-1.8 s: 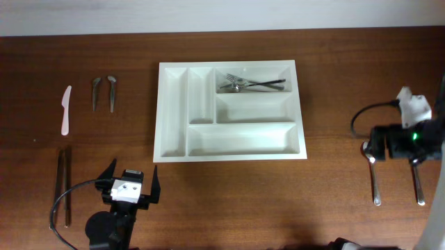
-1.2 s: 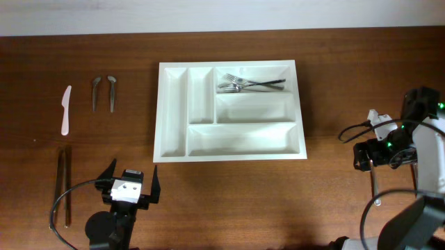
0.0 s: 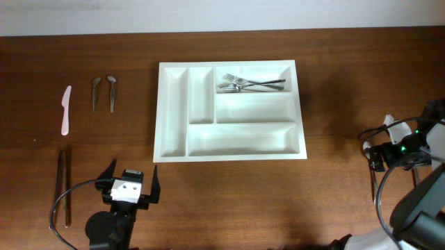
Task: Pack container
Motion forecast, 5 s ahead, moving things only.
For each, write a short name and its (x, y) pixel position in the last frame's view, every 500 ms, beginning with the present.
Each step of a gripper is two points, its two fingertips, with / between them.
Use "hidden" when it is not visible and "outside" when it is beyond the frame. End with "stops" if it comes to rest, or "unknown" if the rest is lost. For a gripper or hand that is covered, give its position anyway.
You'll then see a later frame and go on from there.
large metal spoon: (372, 173) (372, 173) (372, 173) (372, 173) (372, 173) (372, 173) (372, 173) (372, 173) (372, 174) (369, 155) (327, 86)
robot's right gripper: (371, 168)/(402, 164) (366, 169)/(397, 168) (361, 175)/(392, 176) (362, 173)/(393, 173) (356, 172)/(386, 170) (356, 171)/(382, 168) (363, 171)/(374, 170) (368, 172)/(373, 171) (372, 172)/(372, 172) (371, 160)/(371, 160) (330, 75)/(330, 75)

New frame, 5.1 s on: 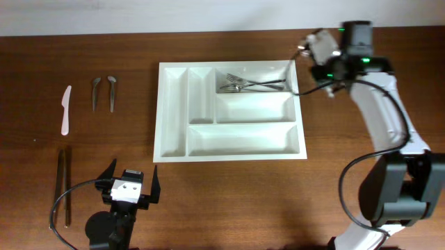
large metal spoon: (317, 70) (271, 81) (263, 100) (259, 108) (255, 112) (252, 115) stops
robot's right gripper: (313, 68)/(313, 68) (262, 78)/(262, 78) (259, 101)/(259, 101) (263, 110)/(264, 104) (260, 116)/(268, 88) (318, 103)/(345, 81) (387, 134)/(428, 130) (397, 144)/(436, 144) (411, 166)/outside (403, 169)/(436, 167) (397, 171)/(428, 168)

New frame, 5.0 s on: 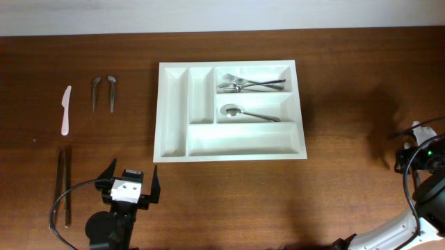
large metal spoon: (414, 173) (414, 173) (414, 173) (414, 173) (414, 173) (412, 173) (413, 158) (387, 103) (301, 87) (265, 88) (264, 101)
robot's right gripper: (397, 171)/(428, 168) (396, 170)/(427, 167) (395, 170)/(426, 167) (394, 170)/(425, 167) (401, 169)/(418, 168) (409, 169)/(409, 169) (413, 159)/(414, 159) (379, 95)/(380, 95) (278, 75)/(278, 75) (259, 93)/(259, 92) (259, 104)/(260, 102)

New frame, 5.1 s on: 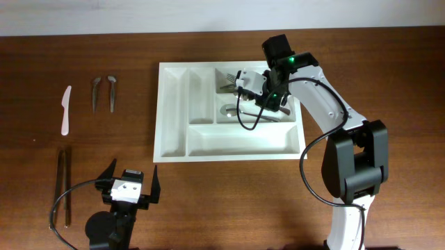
large metal spoon: (264, 103) (254, 110) (250, 113) stops
robot's left gripper: (116, 161)/(154, 167) (116, 161)/(154, 167) (116, 161)/(154, 167) (116, 161)/(154, 167) (116, 161)/(154, 167) (116, 161)/(154, 167) (116, 161)/(154, 167) (116, 161)/(154, 166) (114, 159)/(152, 163) (68, 153)/(112, 146) (59, 90)/(98, 88)
robot's right gripper: (259, 103)/(259, 102) (258, 102)/(259, 98) (276, 67)/(300, 43) (404, 53)/outside (438, 92)/outside (406, 117)/(444, 121) (412, 113)/outside (408, 111)/(444, 117) stops

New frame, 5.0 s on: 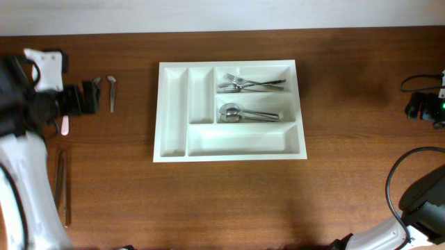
robot's left gripper: (59, 90)/(98, 88) (69, 77)/(104, 74) (92, 87)/(125, 87) (95, 102)/(126, 101) (95, 85)/(125, 85) (101, 94)/(130, 92) (99, 95)/(127, 89) (92, 84)/(122, 78) (95, 87)/(125, 81) (104, 81)/(135, 78) (102, 79)/(132, 77)

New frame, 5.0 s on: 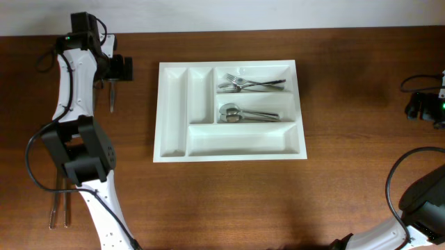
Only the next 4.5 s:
small metal teaspoon: (112, 93) (112, 93) (112, 93) (112, 93) (112, 93) (113, 93) (115, 93) (115, 91) (120, 81) (133, 74)
robot's left gripper: (102, 79)/(132, 77) (106, 91)/(135, 88) (102, 94)/(131, 89) (105, 98)/(133, 94) (106, 96)/(131, 92) (114, 94)/(123, 92) (117, 93)/(120, 93) (119, 94)/(119, 94) (121, 78)/(121, 78) (155, 87)/(155, 87)

